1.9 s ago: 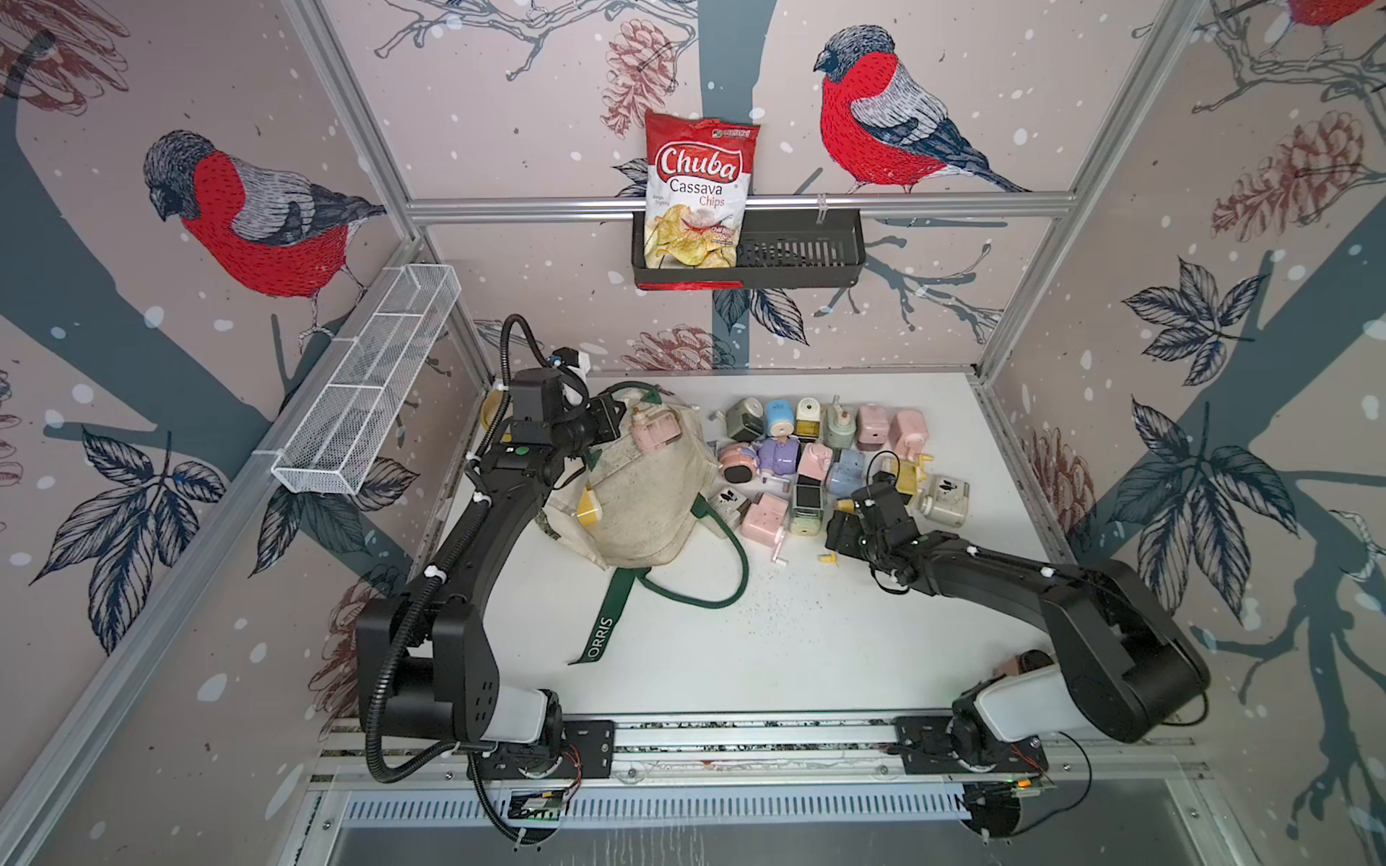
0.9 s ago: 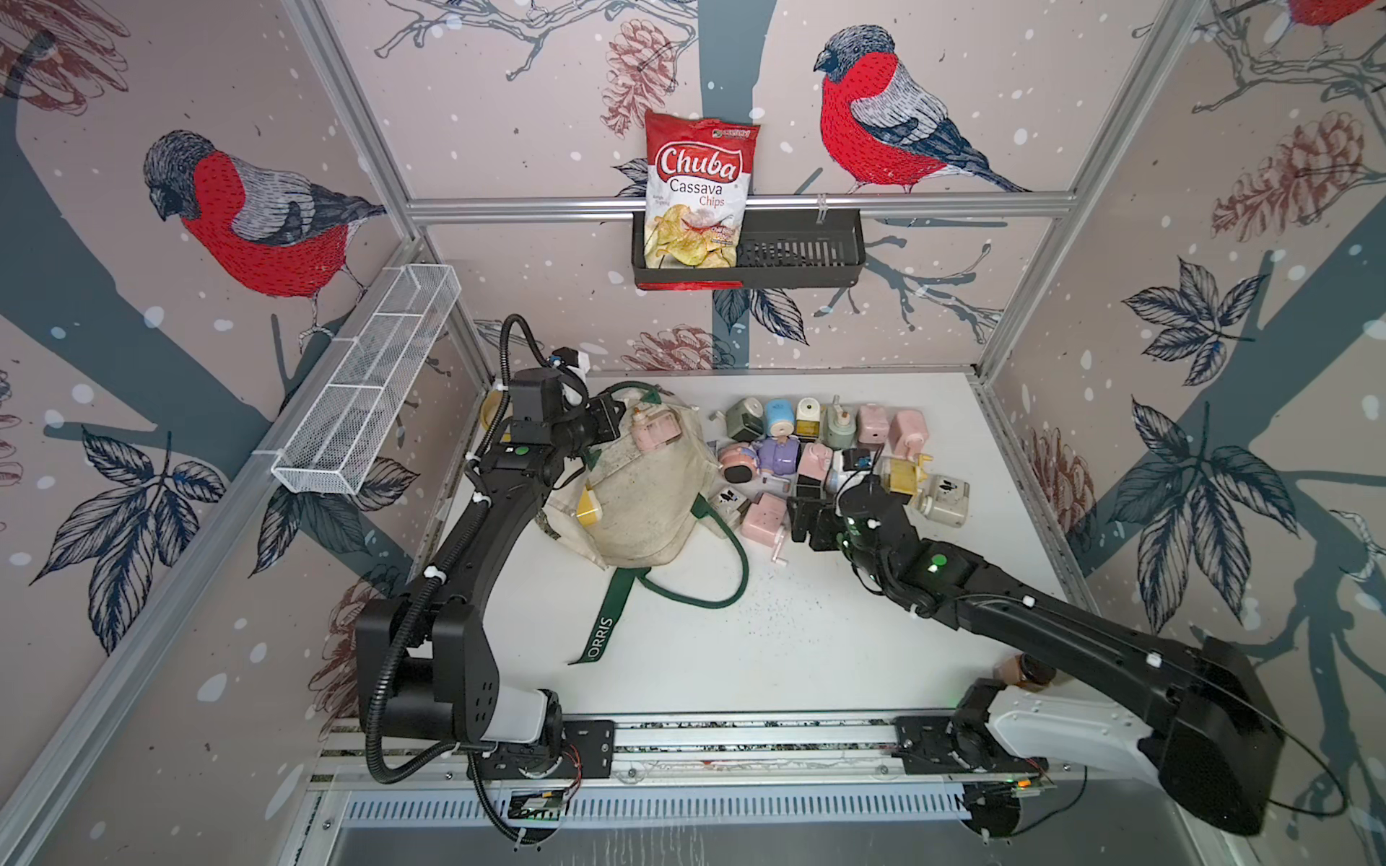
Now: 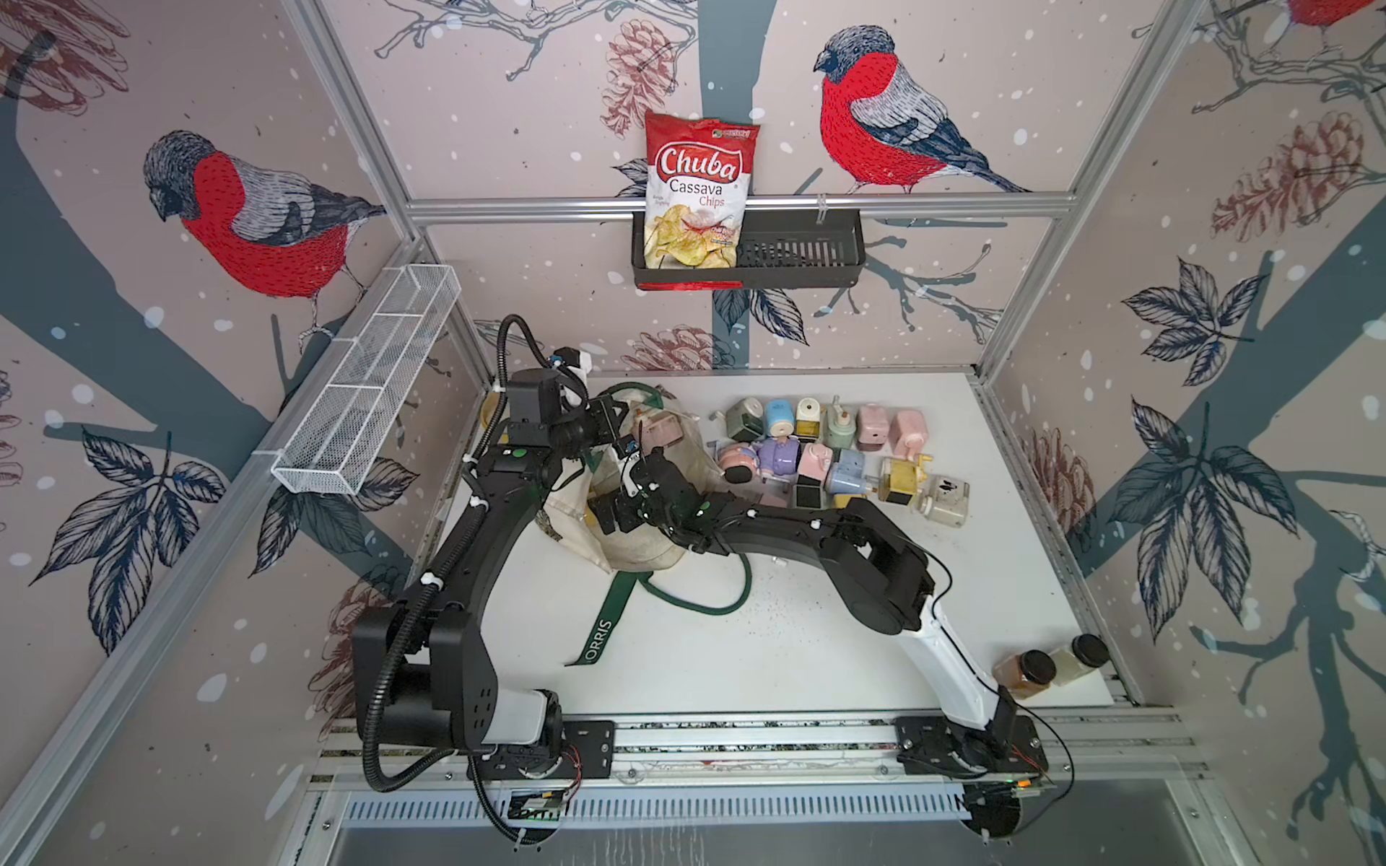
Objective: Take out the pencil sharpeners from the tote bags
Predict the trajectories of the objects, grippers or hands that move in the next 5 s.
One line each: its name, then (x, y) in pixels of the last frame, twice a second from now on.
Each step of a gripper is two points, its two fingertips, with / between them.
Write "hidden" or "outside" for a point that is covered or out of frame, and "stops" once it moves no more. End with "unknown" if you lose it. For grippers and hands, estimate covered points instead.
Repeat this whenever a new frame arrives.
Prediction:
yellow crank pencil sharpener: (593, 511) (593, 509) (598, 507) (607, 507) (616, 507) (634, 509) (638, 517) (636, 524) (702, 515) (881, 520) (909, 543)
robot's right gripper: (588, 504)/(630, 480) (559, 493)/(597, 466) (579, 480)/(616, 458) (592, 493)/(634, 471) (590, 499)/(633, 485) (615, 503)/(651, 488) (620, 511)/(647, 496) (608, 520)/(634, 499) (683, 517)/(711, 495) (855, 500)/(889, 503) (899, 519)/(932, 531)

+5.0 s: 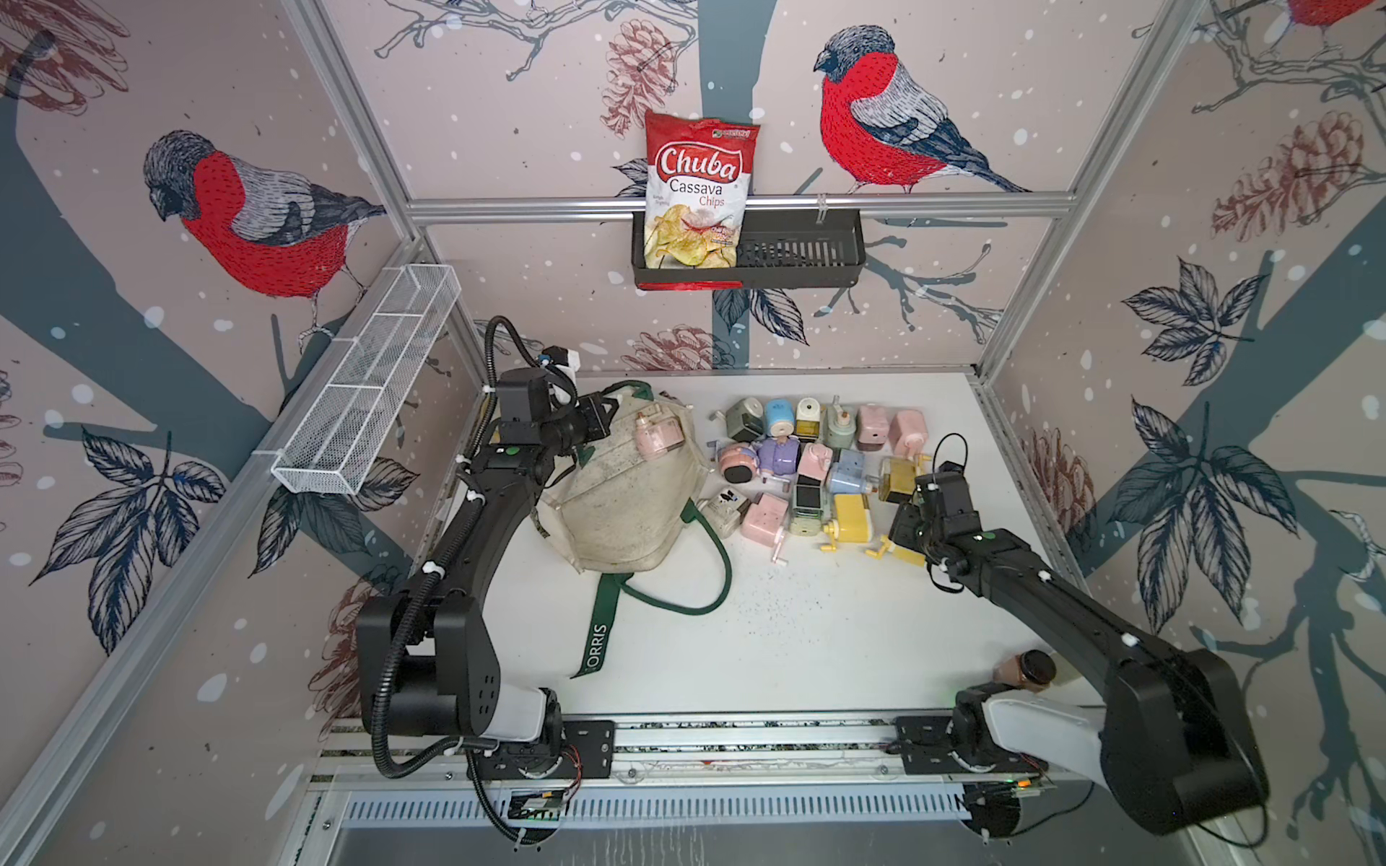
beige tote bag with green straps: (621, 491) (621, 491) (621, 491) (621, 491) (621, 491) (623, 491) (632, 489) (644, 478) stops
robot's right gripper: (899, 519)/(932, 531) (890, 525)/(922, 536) (878, 517)/(924, 532) (782, 487)/(832, 481) (615, 520)/(663, 498) (626, 488)/(670, 470) (640, 453)/(682, 440) (648, 434)/(681, 422) (669, 436)/(690, 427) (666, 434)/(700, 422) (675, 426)/(702, 418)

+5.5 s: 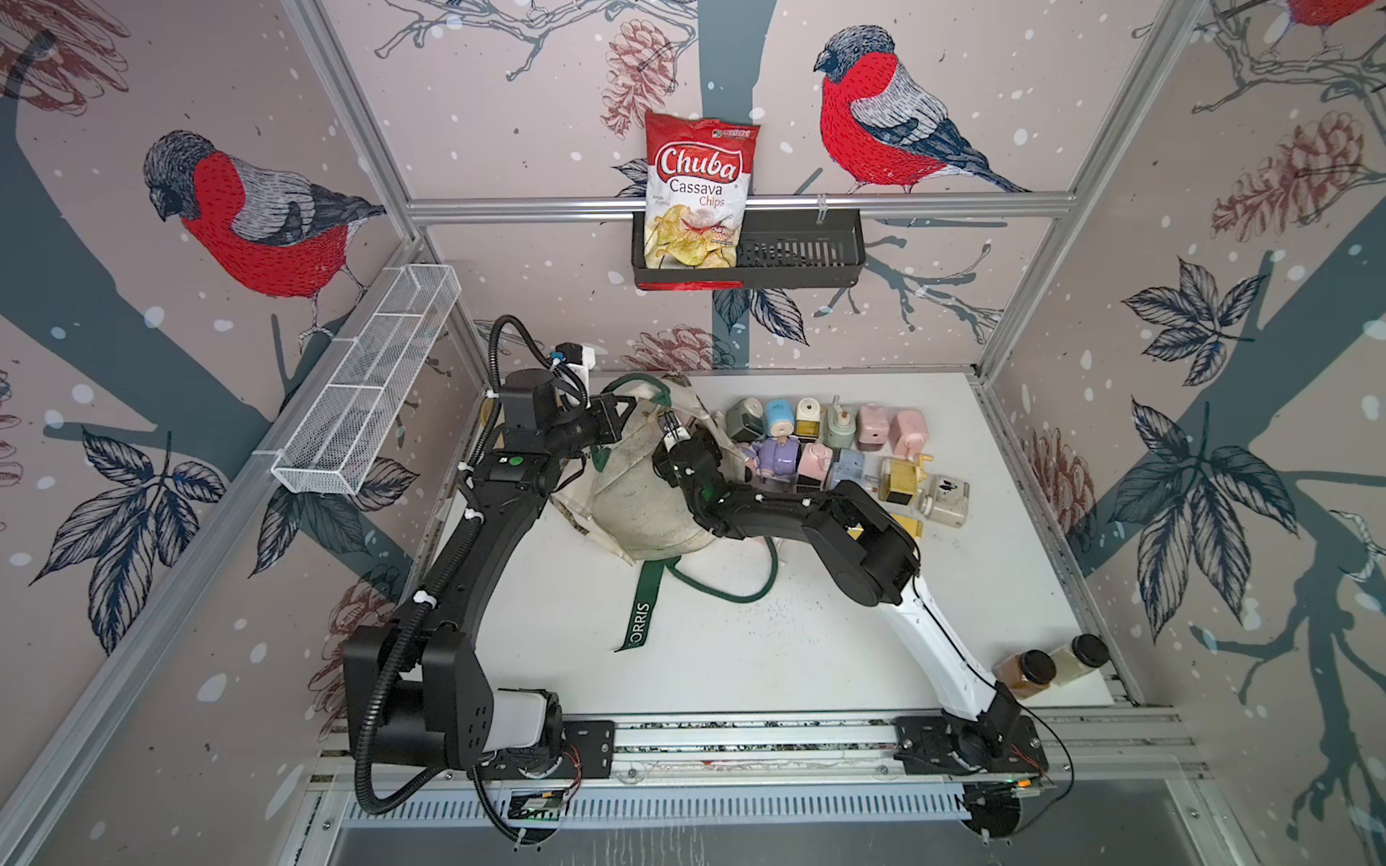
beige tote bag with green straps: (648, 476) (650, 472) (643, 481) (635, 487) (632, 491) stops
pink pencil sharpener: hidden hidden (671, 422) hidden hidden hidden hidden (637, 561) (645, 554) (645, 543) (633, 541)
robot's right gripper: (663, 442)/(696, 426) (652, 429)/(694, 410) (659, 443)/(685, 427) (651, 451)/(673, 435) (634, 462)/(672, 431) (636, 479)/(680, 462) (621, 501)/(666, 484) (608, 537)/(647, 504) (619, 532)/(662, 500) (630, 541)/(665, 503) (632, 557)/(656, 514)

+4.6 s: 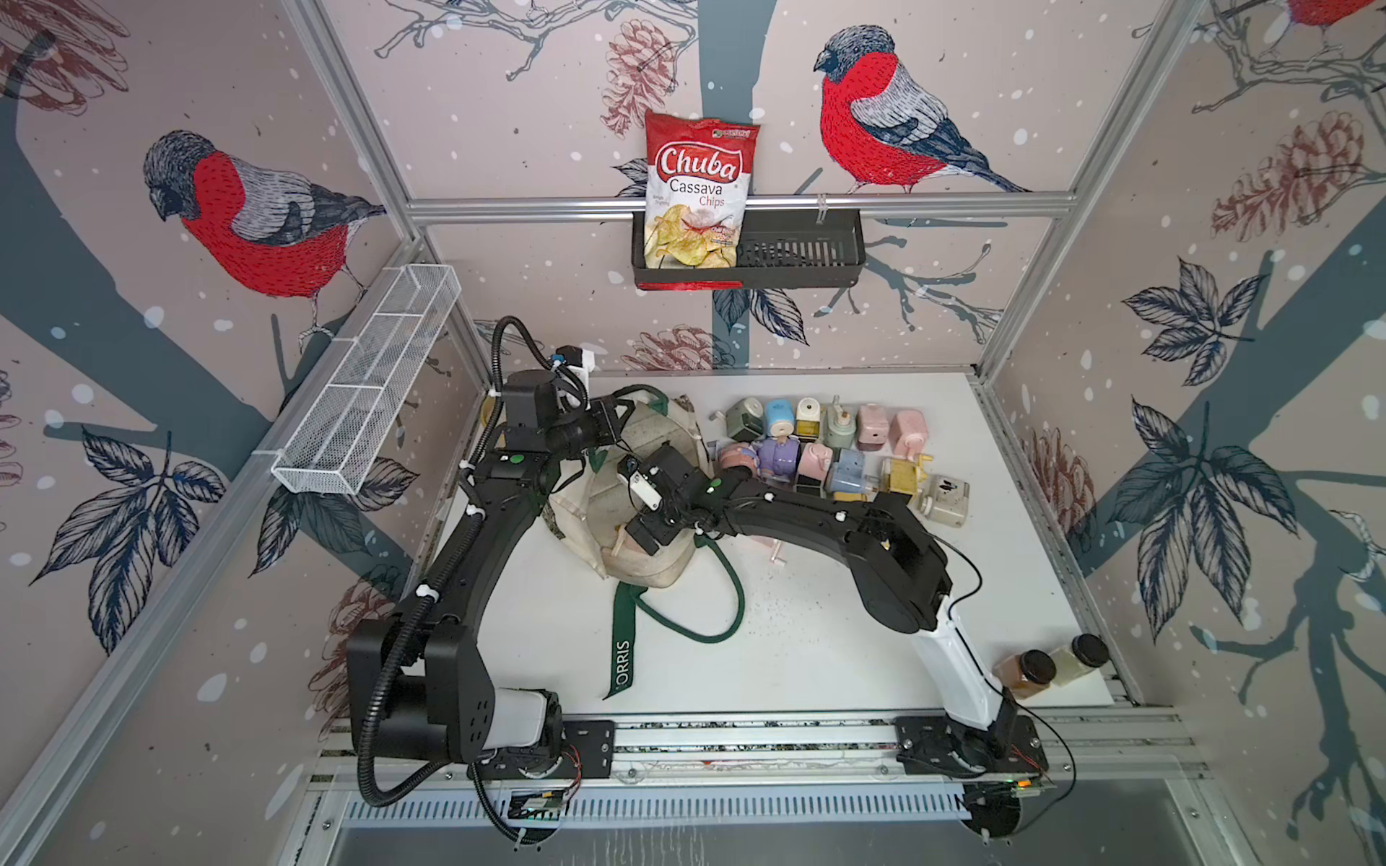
pink pencil sharpener: (645, 541) (630, 541) (630, 543) (641, 548) (730, 543) (929, 509) hidden hidden hidden hidden (946, 543)
robot's right gripper: (632, 535)/(665, 497) (628, 556)/(652, 513) (625, 561)/(647, 518) (645, 570)/(671, 525) (725, 563)/(764, 526) (901, 510)/(951, 532) (941, 539)/(982, 578) (933, 543)/(973, 581) (926, 533)/(972, 570) (845, 488)/(891, 505) (687, 536)/(730, 541)

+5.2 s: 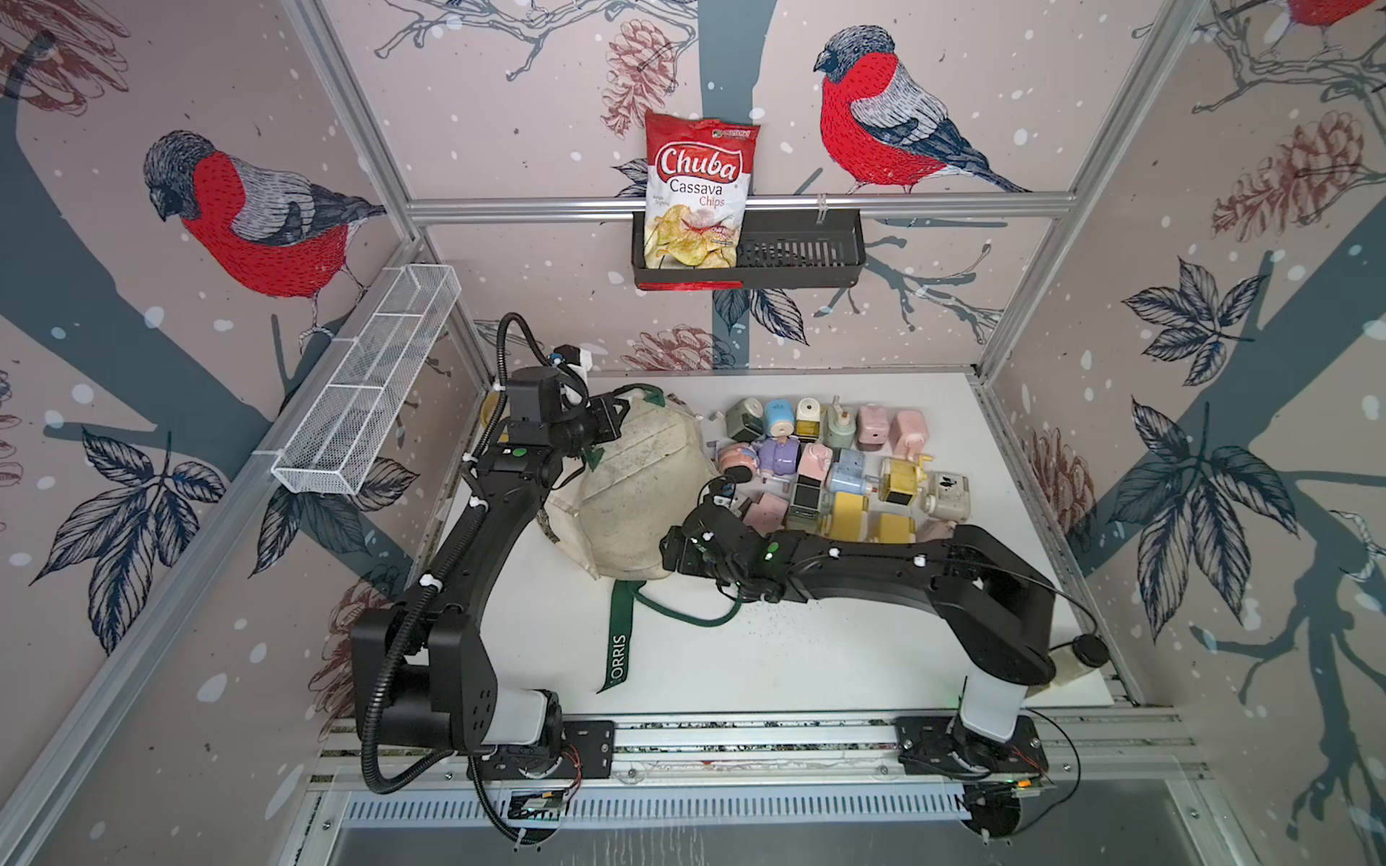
beige tote bag with green straps: (630, 489) (630, 489) (635, 476) (652, 444) (645, 433) (648, 431) (651, 429) stops
robot's left gripper: (626, 404)/(627, 404) (626, 404)/(627, 403) (625, 404)/(626, 403) (631, 402)/(632, 402) (622, 399)/(623, 398) (596, 401)/(615, 383) (528, 401)/(564, 380) (514, 503)/(556, 483) (514, 524)/(560, 509) (532, 487)/(584, 481) (539, 484)/(591, 482)
robot's right gripper: (660, 544)/(702, 551) (642, 557)/(671, 566) (647, 501)/(649, 502) (658, 405)/(659, 406) (655, 407)/(656, 408) (668, 396)/(678, 398) (685, 391)/(725, 390) (880, 461)/(933, 473) (941, 512)/(994, 536) (933, 472)/(987, 490) (929, 476)/(983, 492)

